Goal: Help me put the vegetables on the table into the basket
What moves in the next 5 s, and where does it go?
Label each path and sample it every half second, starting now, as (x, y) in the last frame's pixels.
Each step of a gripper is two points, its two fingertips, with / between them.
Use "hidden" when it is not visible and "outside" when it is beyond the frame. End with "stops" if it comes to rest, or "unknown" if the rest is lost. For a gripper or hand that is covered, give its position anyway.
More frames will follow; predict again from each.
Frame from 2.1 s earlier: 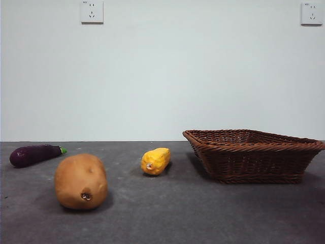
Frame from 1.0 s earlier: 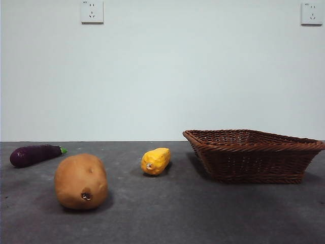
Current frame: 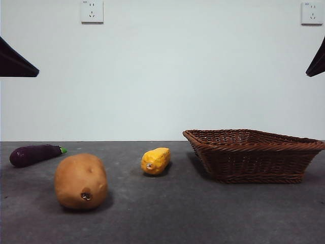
brown wicker basket: (254, 156) (254, 156) (254, 156) (254, 155) (257, 134) (263, 106) (286, 102) (297, 103) (300, 105) (282, 105) (253, 105)
small yellow squash: (155, 161) (155, 161) (155, 161) (155, 161) (155, 161) (155, 161) (155, 161) (155, 161) (155, 151) (170, 113) (199, 93)
left black gripper: (36, 76)/(39, 72) (44, 79)/(47, 75) (38, 96)/(42, 92) (36, 101)/(40, 97) (42, 100)/(59, 90) (51, 99)/(85, 80) (110, 131)/(148, 117) (133, 155)/(172, 148) (136, 154)/(171, 154) (154, 115)/(181, 117) (173, 91)/(208, 84)
right black gripper: (307, 75)/(324, 84) (285, 89)/(324, 98) (266, 119)/(310, 131) (271, 138)/(289, 142) (280, 117)/(288, 118) (287, 84)/(294, 85) (315, 81)/(317, 81) (324, 84)/(324, 84) (324, 85)/(324, 85) (305, 83)/(308, 83) (269, 81)/(276, 80)

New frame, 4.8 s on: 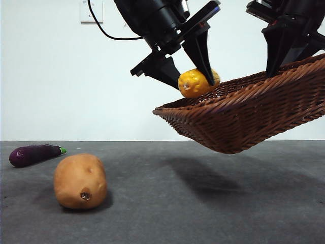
brown wicker basket: (254, 104) (252, 107) (250, 109) (249, 108) (252, 108) (254, 109) (255, 110) (225, 90) (217, 100) (224, 105) (231, 107)
small yellow squash: (199, 83) (199, 110) (197, 120) (199, 115) (203, 112) (202, 113) (204, 114) hidden (155, 110) (166, 113) (173, 115)
large brown potato: (81, 181) (81, 181) (81, 181) (81, 181) (81, 181) (81, 181) (100, 132) (184, 29) (185, 81) (197, 106) (206, 108)
left black gripper: (182, 89)/(213, 85) (158, 95)/(199, 82) (84, 14)/(124, 5) (2, 33)/(48, 27) (25, 144)/(101, 132) (42, 192)/(117, 181) (78, 139)/(126, 137) (171, 57)/(214, 20) (133, 47)/(186, 21) (47, 70)/(97, 64) (7, 124)/(49, 128)
right black gripper: (269, 79)/(276, 79) (270, 83)/(277, 81) (269, 85)/(276, 82) (267, 83)/(274, 81) (272, 82)/(279, 80) (274, 82)/(281, 80) (275, 83)/(282, 81) (247, 66)/(255, 66) (235, 74)/(243, 73) (241, 80)/(248, 77) (247, 82)/(255, 79)

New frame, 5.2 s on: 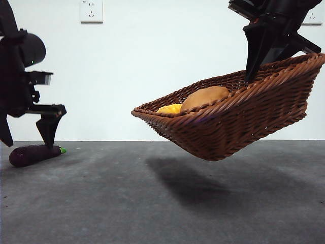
brown wicker basket: (231, 107) (230, 107) (228, 107) (230, 107) (225, 105) (195, 98) (228, 100) (254, 137) (249, 152) (248, 155) (248, 155)
small yellow squash: (173, 115) (172, 114) (171, 114) (174, 115) (169, 114) hidden (178, 104) (208, 132) (207, 141) (206, 145) (206, 145)
large brown potato: (206, 108) (205, 108) (203, 108) (203, 109) (197, 107) (166, 96) (203, 99) (234, 132) (229, 147) (229, 151) (229, 151)
purple eggplant: (37, 155) (37, 155) (56, 130) (118, 58) (161, 55) hidden hidden hidden hidden hidden hidden
left black gripper: (11, 146)/(51, 149) (17, 154)/(45, 158) (35, 128)/(54, 133) (88, 58)/(116, 55) (135, 57)/(165, 52) (139, 76)/(184, 47) (88, 15)/(127, 2) outside outside outside outside
right black gripper: (247, 82)/(254, 79) (246, 82)/(253, 79) (245, 81)/(252, 78) (246, 83)/(253, 80) (242, 81)/(249, 78) (215, 71)/(223, 70) (247, 76)/(254, 75) (276, 115)/(283, 115) (272, 139)/(278, 142) (268, 110)/(298, 128) outside

